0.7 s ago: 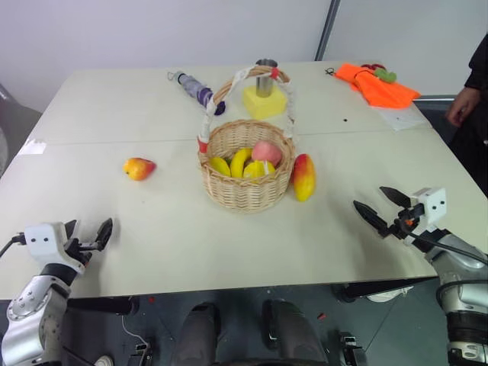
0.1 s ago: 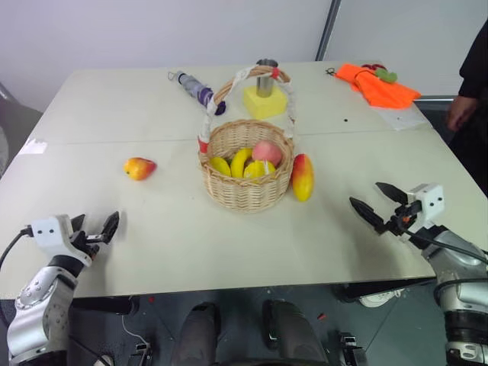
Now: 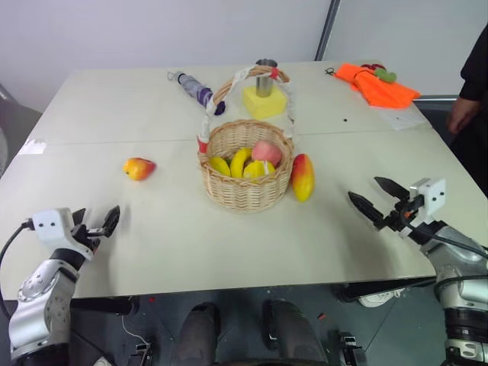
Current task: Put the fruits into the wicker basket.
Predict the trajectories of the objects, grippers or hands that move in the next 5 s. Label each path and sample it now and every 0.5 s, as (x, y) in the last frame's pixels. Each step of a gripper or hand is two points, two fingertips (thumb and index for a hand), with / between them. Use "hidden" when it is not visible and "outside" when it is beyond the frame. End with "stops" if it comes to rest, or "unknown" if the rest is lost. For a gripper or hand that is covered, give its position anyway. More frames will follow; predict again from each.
small red-yellow pear: (140, 169) (140, 169) (140, 169) (183, 162) (233, 144) (240, 165) (244, 178) (242, 178) stops
large red-yellow mango: (303, 177) (303, 177) (303, 177) (307, 178) (310, 178) (307, 177) (305, 174) (307, 161) (297, 152) (270, 150) (243, 148)
left gripper: (85, 208)/(118, 205) (107, 183)/(134, 181) (127, 162)/(149, 161) (169, 153)/(193, 163) (219, 133)/(244, 152) (218, 159)/(238, 185) (213, 175)/(230, 207) (197, 173)/(216, 202) (189, 172)/(209, 200) (192, 171)/(212, 199) (195, 170)/(215, 198)
right gripper: (348, 191)/(374, 177) (307, 203)/(326, 171) (269, 216)/(278, 170) (280, 208)/(291, 166) (291, 198)/(305, 162) (295, 188)/(317, 168) (295, 181)/(321, 170) (301, 177)/(323, 161) (301, 167)/(320, 150) (291, 147)/(310, 135) (281, 127)/(301, 120)
human hand: (448, 125)/(453, 133) (455, 142)/(457, 147) (464, 155)/(463, 159) (458, 147)/(461, 153) (453, 141)/(458, 148) (449, 139)/(453, 146) (444, 138)/(449, 144) (441, 135)/(447, 142) (441, 134)/(446, 141) (443, 134)/(449, 141) (445, 134)/(451, 140)

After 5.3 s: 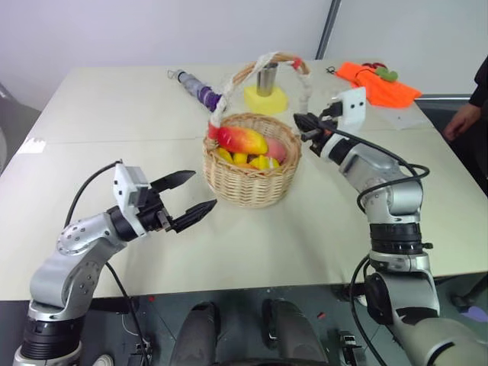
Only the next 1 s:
small red-yellow pear: (243, 171) (357, 135) (375, 148)
large red-yellow mango: (242, 140) (367, 107) (387, 123)
wicker basket: (255, 143) (380, 110) (395, 127)
pink peach: (272, 150) (396, 125) (409, 145)
yellow banana: (241, 156) (360, 121) (377, 135)
yellow lemon: (223, 157) (341, 114) (359, 126)
yellow fruit with white stripe: (264, 165) (374, 134) (387, 150)
left gripper: (196, 172)/(217, 200) (208, 171)/(228, 200) (205, 176)/(225, 204)
right gripper: (294, 114)/(307, 114) (417, 114)/(431, 101) (425, 128)/(441, 131)

